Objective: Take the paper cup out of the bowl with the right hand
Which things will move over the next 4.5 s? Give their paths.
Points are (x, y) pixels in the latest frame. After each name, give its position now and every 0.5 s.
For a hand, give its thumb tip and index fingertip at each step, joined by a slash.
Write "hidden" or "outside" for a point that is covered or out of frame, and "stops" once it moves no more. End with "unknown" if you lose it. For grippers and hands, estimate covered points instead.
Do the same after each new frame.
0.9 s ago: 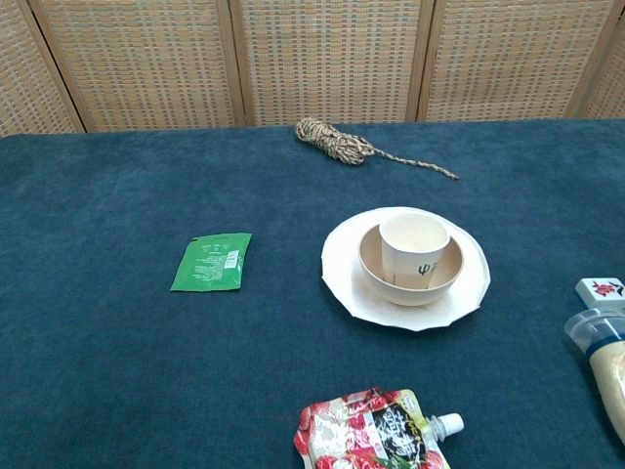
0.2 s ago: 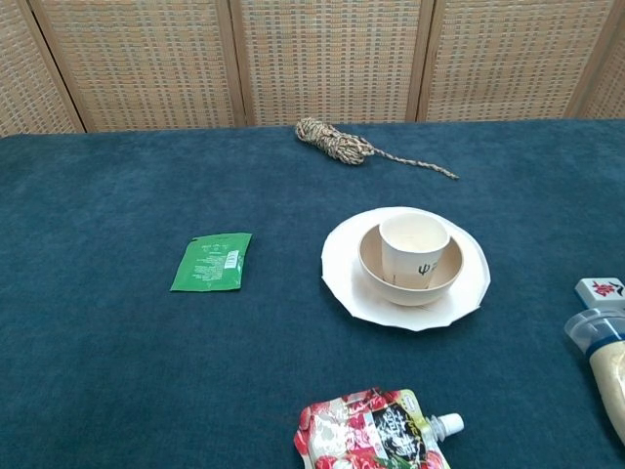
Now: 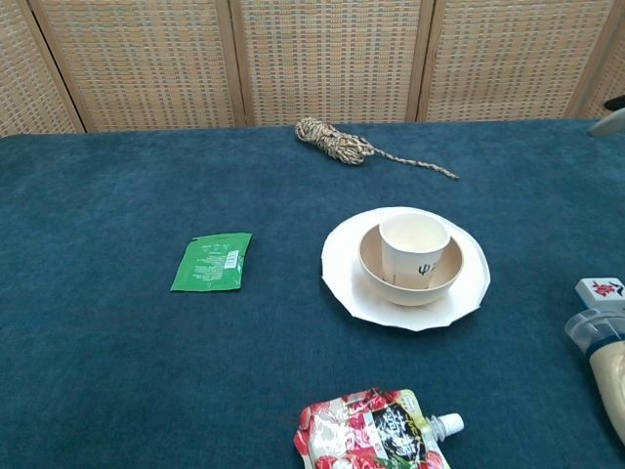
white paper cup: (413, 251) (413, 251) (413, 251) (412, 250) (412, 225) (435, 150) (485, 166) (509, 184) (509, 191) (509, 191)
five-fingered robot hand: (623, 227)/(590, 133) (494, 263)/(449, 175) (430, 271)/(391, 197) (411, 268)/(387, 214) (409, 243)/(389, 195) (433, 165)/(414, 118) (480, 179)/(465, 137) (512, 201)/(491, 147) (571, 187)/(546, 117) (623, 162)/(600, 85)

